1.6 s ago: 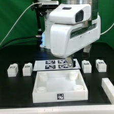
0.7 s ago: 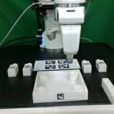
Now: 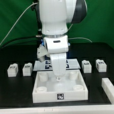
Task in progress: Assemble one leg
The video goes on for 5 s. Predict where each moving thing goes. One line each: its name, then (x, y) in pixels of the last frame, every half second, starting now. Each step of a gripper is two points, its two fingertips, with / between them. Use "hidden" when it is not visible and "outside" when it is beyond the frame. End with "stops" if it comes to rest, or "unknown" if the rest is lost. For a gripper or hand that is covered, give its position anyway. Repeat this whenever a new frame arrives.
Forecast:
white square tabletop: (60, 86) (62, 87) (63, 87) (65, 89) (72, 92) (82, 94) (84, 95) stops
robot gripper: (59, 81)/(58, 69) (59, 78)/(59, 72) (59, 76)/(59, 74) (61, 78)/(60, 75) (67, 80)/(67, 77) (76, 82)/(76, 79) (77, 84)/(77, 79) (77, 85)/(75, 75) (77, 85)/(75, 72) (80, 76)/(81, 64) (93, 62)/(105, 53)

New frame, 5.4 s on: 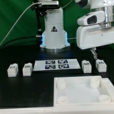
white table leg with tags: (101, 66) (101, 66) (101, 66) (101, 66) (101, 66) (102, 65) (102, 65) (100, 53) (104, 51) (102, 44) (102, 43)
robot gripper: (97, 59)/(111, 56) (94, 63)/(110, 61) (94, 64)/(109, 63) (93, 66)/(108, 65) (93, 67)/(108, 66) (97, 67)/(106, 66) (97, 67)/(106, 66) (94, 54)/(104, 53) (99, 50)/(109, 49) (96, 40)/(109, 38) (94, 37)/(109, 36)

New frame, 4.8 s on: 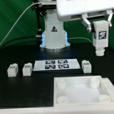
white square tabletop: (84, 95) (84, 95) (84, 95) (83, 95) (82, 95) (81, 94) stops
white table leg with tags: (101, 37) (104, 51) (104, 63) (105, 75) (105, 81) (105, 85) stops
robot gripper: (93, 32)/(108, 30) (96, 46)/(111, 44) (97, 58)/(111, 56) (97, 69)/(112, 66) (98, 75)/(113, 73) (98, 80)/(113, 77) (95, 80)/(113, 76) (92, 81)/(113, 76) (90, 82)/(113, 77) (89, 84)/(113, 78) (89, 85)/(113, 79)

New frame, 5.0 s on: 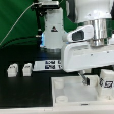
white square tabletop: (81, 94) (81, 94) (81, 94) (81, 94) (81, 94) (81, 94) (81, 94) (82, 93) (83, 94) (83, 95) (83, 95)
white table leg with tags: (106, 85) (106, 85) (106, 85) (106, 85) (106, 85) (106, 85) (106, 85) (106, 85) (106, 86) (105, 87) (105, 87)
robot gripper: (89, 85)/(113, 79) (87, 82)/(113, 77) (87, 82)/(113, 77) (87, 82)/(113, 77) (92, 78)/(113, 72) (97, 81)/(113, 74) (101, 82)/(113, 77) (103, 82)/(113, 79) (101, 81)/(110, 81) (97, 80)/(105, 84) (94, 79)/(107, 87)

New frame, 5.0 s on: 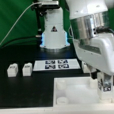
white table leg with tags: (105, 87) (105, 87) (105, 87) (105, 87) (105, 88) (105, 88) (105, 88) (105, 88) (105, 88) (106, 88) (107, 89)
robot gripper: (94, 79)/(107, 87) (93, 81)/(113, 81) (98, 84)/(113, 80) (99, 82)/(110, 84) (100, 81)/(106, 87) (94, 82)/(111, 86) (91, 84)/(113, 82) (94, 84)/(112, 81) (98, 83)/(109, 85) (101, 81)/(108, 88) (98, 80)/(111, 89)

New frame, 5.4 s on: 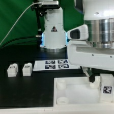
robot gripper: (93, 82)/(113, 87) (93, 85)/(113, 83) (97, 83)/(113, 85) (99, 82)/(113, 88) (100, 81)/(113, 92) (94, 83)/(113, 87) (95, 87)/(113, 84) (100, 85)/(111, 88) (102, 83)/(110, 93) (103, 80)/(111, 94) (96, 83)/(113, 91)

